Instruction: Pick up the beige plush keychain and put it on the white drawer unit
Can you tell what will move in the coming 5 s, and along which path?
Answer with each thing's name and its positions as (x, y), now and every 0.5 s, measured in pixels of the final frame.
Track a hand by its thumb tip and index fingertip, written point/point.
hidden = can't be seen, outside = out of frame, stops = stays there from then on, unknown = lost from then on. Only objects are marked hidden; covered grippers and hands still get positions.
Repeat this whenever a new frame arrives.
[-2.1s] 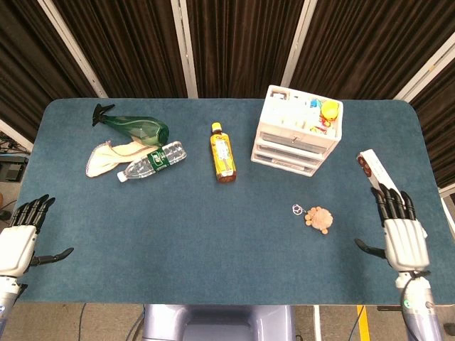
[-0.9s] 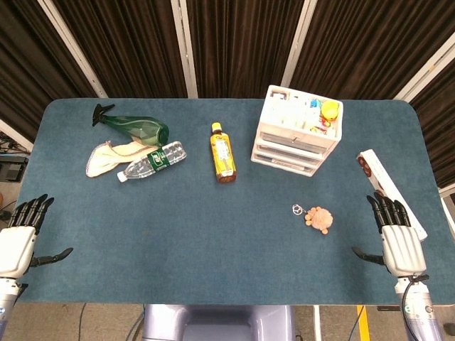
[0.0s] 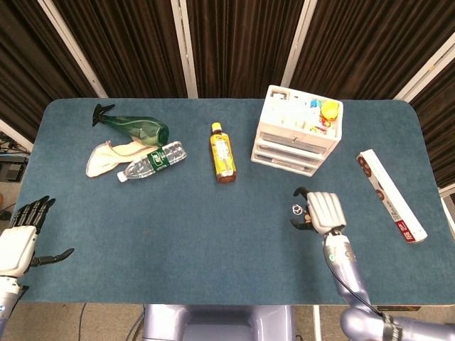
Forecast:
beige plush keychain: (317, 218) (317, 218) (317, 218) (317, 218) (317, 218) (317, 218) (316, 218) (313, 215) (292, 201) (284, 181) (285, 172)
right hand: (291, 220)/(294, 195) (293, 212)/(296, 195) (291, 215)/(296, 198) (292, 215)/(297, 203) (294, 215)/(298, 206) (295, 214)/(298, 208) (294, 215)/(298, 209) (289, 208)/(293, 203) (285, 193)/(287, 185) (283, 176)/(287, 166) (282, 164)/(286, 155)

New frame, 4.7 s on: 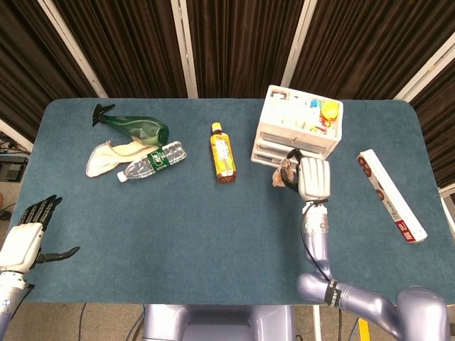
beige plush keychain: (284, 175) (286, 169) (289, 163) (295, 160) (291, 159) (287, 158) (287, 159) (287, 159) (287, 158) (289, 157) (290, 162)
right hand: (282, 169)/(287, 159) (281, 161)/(286, 152) (282, 153)/(287, 145) (288, 150)/(292, 142) (287, 150)/(291, 142) (286, 148)/(290, 140) (287, 151)/(291, 142) (288, 151)/(292, 142) (292, 151)/(297, 141) (295, 151)/(300, 141) (297, 152)/(302, 143)

